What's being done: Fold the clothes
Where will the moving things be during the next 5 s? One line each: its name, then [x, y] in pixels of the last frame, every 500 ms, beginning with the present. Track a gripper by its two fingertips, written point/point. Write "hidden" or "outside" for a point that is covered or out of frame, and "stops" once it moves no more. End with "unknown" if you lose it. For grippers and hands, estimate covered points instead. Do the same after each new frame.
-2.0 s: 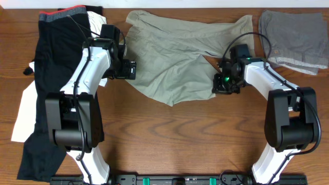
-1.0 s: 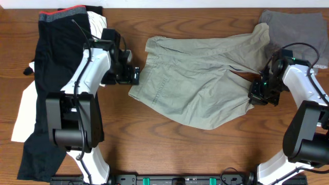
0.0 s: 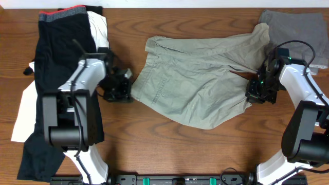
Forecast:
olive green shorts: [198, 78] [198, 78] [198, 78] [197, 77] [190, 76] [190, 82] [189, 85] stops
robot's left gripper: [131, 101]/[131, 101] [116, 92]/[122, 91] [127, 85]/[141, 87] [137, 91]/[139, 91] [125, 99]/[126, 99] [117, 105]/[117, 105] [109, 105]/[119, 103] [117, 73]/[138, 76] [132, 59]/[146, 74] [136, 56]/[146, 72] [144, 62]/[144, 62]
robot's right gripper: [248, 100]/[248, 100] [244, 97]/[245, 97] [244, 96]/[244, 97] [244, 96]/[244, 96] [243, 93]/[244, 93] [248, 108]/[248, 108] [254, 103]/[257, 104] [243, 74]/[254, 77] [237, 74]/[248, 76] stops

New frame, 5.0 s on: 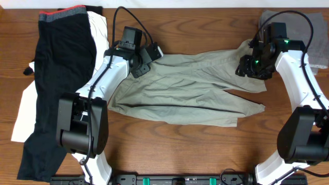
olive green shorts: [188, 85] [181, 79] [178, 76] [178, 75] [178, 75] [179, 74] [181, 71] stops
robot's left gripper: [144, 62]/[144, 62] [146, 20]/[147, 20] [113, 33]/[135, 41] [123, 51]/[145, 57] [124, 54]/[145, 60] [124, 56]/[145, 62] [124, 56]/[145, 62] [122, 55]/[143, 61] [108, 58]/[134, 64] [114, 77]/[139, 81] [118, 78]/[141, 82]
robot's right gripper: [236, 72]/[249, 74] [237, 60]/[249, 62] [236, 42]/[248, 43] [246, 47]/[259, 49] [244, 48]/[253, 50] [246, 44]/[246, 44] [256, 11]/[256, 11] [240, 27]/[260, 32] [253, 34]/[276, 42] [226, 92]/[244, 98] [221, 118]/[232, 122]

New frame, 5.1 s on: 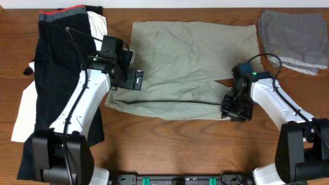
olive green shorts: [181, 69] [181, 69] [182, 70] [182, 71] [183, 73] [184, 74] [187, 77] [188, 79] [189, 79] [190, 75] [192, 67]
robot's left gripper: [118, 78]/[141, 82] [119, 76]/[142, 80] [119, 76]/[142, 80] [119, 75]/[142, 80] [119, 75]/[142, 79] [119, 76]/[142, 80] [117, 85]/[140, 89] [119, 76]/[141, 81] [119, 73]/[142, 78] [119, 74]/[142, 79] [120, 78]/[142, 82]
robot's right gripper: [223, 117]/[230, 120] [228, 113]/[237, 116] [227, 119]/[233, 120] [232, 122]/[232, 122] [243, 132]/[243, 132] [242, 138]/[242, 138] [240, 121]/[258, 131] [235, 74]/[235, 74] [201, 81]/[201, 81] [198, 71]/[199, 71] [201, 64]/[203, 64]

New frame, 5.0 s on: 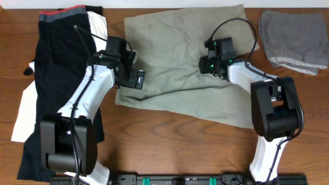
olive green shorts: [192, 67] [200, 67] [200, 67] [200, 67] [200, 67] [200, 67] [200, 67] [200, 66] [196, 66] [184, 69] [178, 70]
robot's left gripper: [120, 78]/[142, 82] [114, 88]/[138, 93] [118, 100]/[140, 95] [123, 108]/[137, 95] [132, 110]/[141, 94] [134, 112]/[144, 93] [139, 100]/[139, 99] [137, 97]/[137, 97] [129, 96]/[130, 95] [108, 86]/[109, 86] [102, 85]/[102, 85]
robot's right gripper: [201, 64]/[203, 64] [203, 55]/[226, 55] [221, 78]/[244, 82] [228, 82]/[244, 87] [229, 82]/[244, 87] [235, 85]/[238, 87] [239, 92]/[240, 92] [234, 106]/[255, 119] [224, 108]/[249, 111] [211, 116]/[231, 112] [196, 132]/[210, 118]

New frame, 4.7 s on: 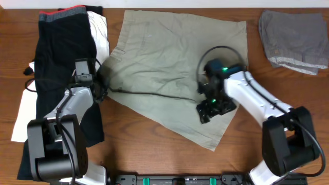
olive green shorts: [178, 70] [178, 70] [178, 70] [178, 70] [176, 70] [171, 69] [163, 71] [165, 68] [167, 62] [167, 59] [167, 55]
robot's left gripper: [103, 85]/[103, 85] [102, 85]/[102, 85] [102, 85]/[102, 85] [102, 86]/[102, 85] [102, 88]/[103, 88] [99, 91]/[100, 91] [96, 100]/[96, 100] [98, 112]/[98, 111] [99, 76]/[99, 75] [101, 53]/[101, 52] [101, 36]/[102, 36]
robot's right gripper: [202, 122]/[220, 114] [194, 140]/[206, 123] [191, 141]/[204, 128] [192, 142]/[206, 132] [202, 134]/[202, 134] [210, 122]/[210, 122] [222, 115]/[222, 115] [230, 101]/[230, 101] [227, 57]/[227, 57] [220, 44]/[220, 44] [219, 34]/[219, 34]

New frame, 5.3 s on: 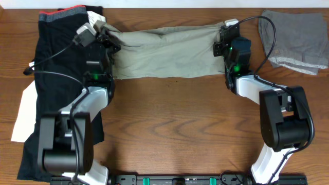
olive green shorts: [167, 52] [167, 51] [167, 51] [167, 51] [167, 52] [169, 54] [181, 66] stops
robot's left gripper: [101, 31]/[106, 28] [101, 42]/[121, 32] [103, 62]/[126, 55] [104, 78]/[127, 72] [105, 79]/[128, 73] [102, 74]/[126, 68] [104, 74]/[128, 69] [127, 62]/[149, 60] [134, 70]/[151, 61] stops
robot's right gripper: [221, 30]/[222, 30] [210, 34]/[234, 30] [203, 51]/[222, 45] [211, 49]/[211, 49] [210, 64]/[210, 64] [216, 79]/[216, 79] [221, 102]/[221, 102] [219, 74]/[221, 74] [223, 73]/[230, 73] [231, 70]/[234, 71] [230, 77]/[230, 77]

